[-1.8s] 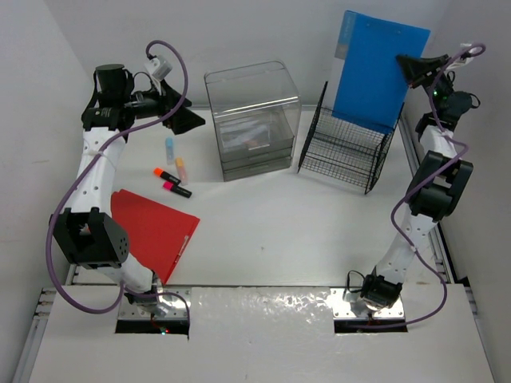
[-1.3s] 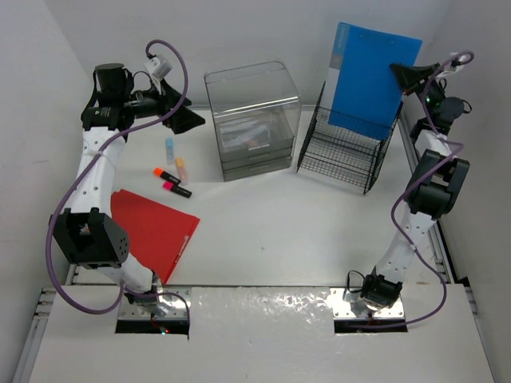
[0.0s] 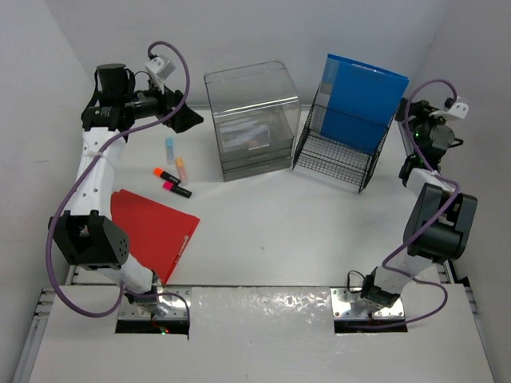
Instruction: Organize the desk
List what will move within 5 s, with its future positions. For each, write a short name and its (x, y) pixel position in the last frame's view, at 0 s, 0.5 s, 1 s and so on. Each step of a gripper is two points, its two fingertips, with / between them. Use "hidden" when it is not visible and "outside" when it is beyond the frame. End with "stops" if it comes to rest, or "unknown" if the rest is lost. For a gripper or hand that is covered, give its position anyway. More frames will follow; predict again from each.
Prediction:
robot's left gripper: (186, 102)/(204, 118) (181, 99)/(201, 114) (178, 99)/(199, 114) (168, 111)/(192, 125) (131, 129)/(159, 136) (83, 191)/(108, 181) (66, 234)/(88, 211) (76, 263)/(91, 237) (84, 256)/(95, 235) (89, 246)/(91, 242) (89, 242)/(90, 240)
robot's right gripper: (403, 98)/(420, 104) (405, 108)/(422, 116) (383, 124)/(397, 128) (384, 139)/(385, 139) (388, 144)/(390, 144) (386, 135)/(406, 140) (376, 138)/(397, 142) (376, 138)/(398, 141) (370, 135)/(393, 138) (368, 134)/(391, 136) (362, 135)/(384, 135)

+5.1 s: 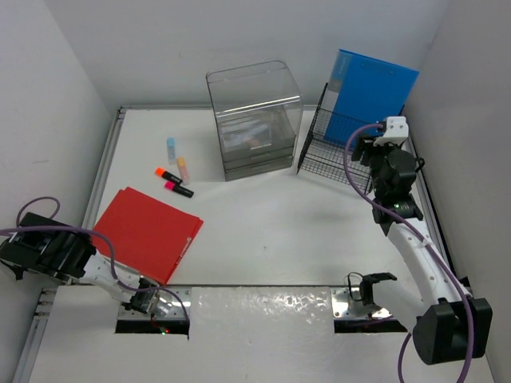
red folder: (146, 235) (142, 225) (140, 206) (139, 182) (142, 180) (149, 176) (155, 172) (158, 173) (161, 173) (167, 178) (183, 172)
robot's left gripper: (89, 242)/(90, 240) (83, 213)/(84, 212) (77, 165)/(79, 164) (96, 143)/(98, 143) (109, 139)/(111, 140) (111, 134)/(112, 135) (119, 133)/(120, 135) (121, 134)/(123, 135) (123, 134)/(124, 135) (121, 134)/(122, 134) (99, 125)/(123, 134)
robot's right gripper: (358, 135)/(380, 135) (350, 137)/(371, 133) (308, 145)/(326, 134) (289, 154)/(304, 140) (244, 166)/(255, 144) (212, 155)/(220, 130) (197, 172)/(200, 150) (188, 160)/(189, 139) (189, 165)/(186, 152) (186, 172)/(186, 172) (196, 165)/(196, 164)

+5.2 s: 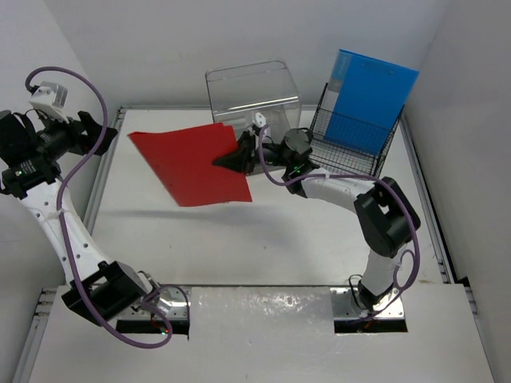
red folder: (195, 165) (227, 161) (283, 129) (338, 101) (364, 87) (362, 92) (357, 95) (354, 103) (354, 102) (356, 93) (354, 96)
robot's left gripper: (89, 123)/(115, 129) (87, 126)/(112, 129) (88, 128)/(112, 130) (89, 129)/(113, 130) (91, 126)/(114, 127) (99, 120)/(122, 121) (112, 117)/(134, 119) (114, 114)/(137, 117) stops
robot's right gripper: (213, 160)/(213, 160) (243, 155)/(243, 155) (313, 124)/(314, 123) (381, 83)/(382, 82) (381, 82)/(381, 81) (378, 87)/(379, 86) (376, 85)/(376, 84) (372, 94)/(373, 93) (373, 94)/(373, 94) (377, 85)/(378, 85) (373, 87)/(373, 86)

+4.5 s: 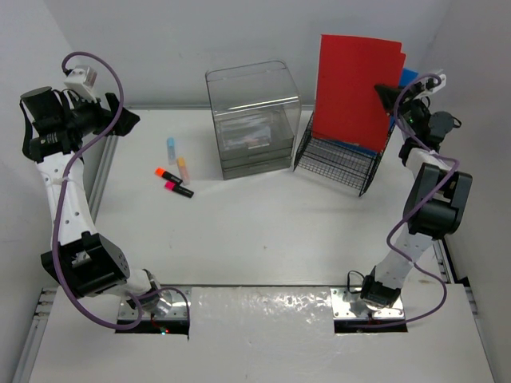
red folder: (356, 93) (354, 96) (353, 104) (353, 111) stops
robot's left gripper: (115, 113)/(138, 116) (115, 112)/(138, 116) (115, 112)/(138, 116) (115, 114)/(138, 118) (116, 115)/(139, 119) (116, 116)/(139, 121) (127, 115)/(151, 121) (137, 132)/(159, 137) (140, 143)/(161, 147) stops
robot's right gripper: (377, 85)/(378, 84) (372, 88)/(372, 88) (369, 98)/(375, 96) (363, 96)/(379, 90) (379, 96)/(387, 95) (382, 102)/(406, 101) (363, 106)/(397, 106) (284, 148)/(288, 145) (265, 155)/(271, 157) (262, 153)/(267, 156) (261, 153)/(265, 157)

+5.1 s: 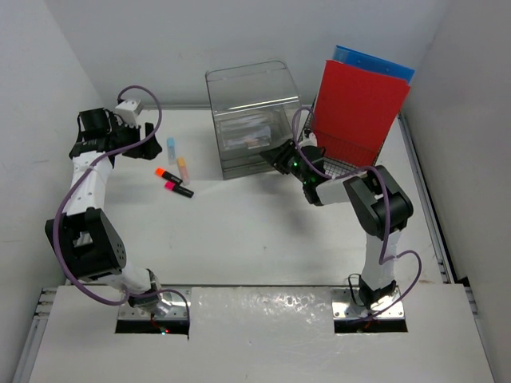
clear plastic drawer: (255, 142) (255, 142) (254, 140) (254, 140) (254, 140) (254, 140) (254, 140) (254, 141) (256, 149) (258, 157) (253, 144)
robot's right gripper: (261, 153)/(265, 156) (263, 152)/(265, 154) (263, 153)/(264, 154) (268, 162)/(268, 162) (264, 150)/(266, 153) (263, 151)/(265, 153) (264, 151)/(265, 152) (265, 152)/(265, 153) (268, 161)/(268, 162) (269, 169)/(269, 170) (260, 152)/(260, 152)

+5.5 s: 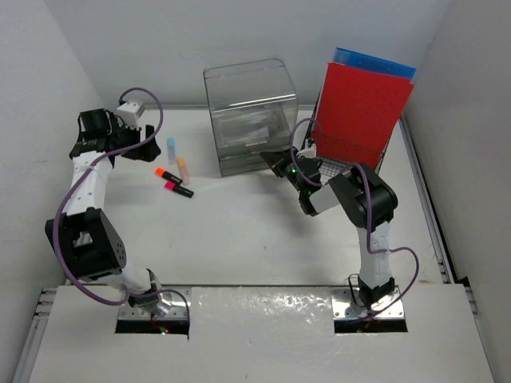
robot's right gripper: (262, 153)/(262, 153) (263, 157)/(264, 157) (261, 159)/(261, 159) (260, 155)/(261, 155) (260, 155)/(262, 157) (261, 160)/(263, 163) (257, 155)/(259, 159) (256, 156)/(259, 160) (254, 159)/(258, 163) (256, 180)/(261, 184) (248, 184)/(258, 171)

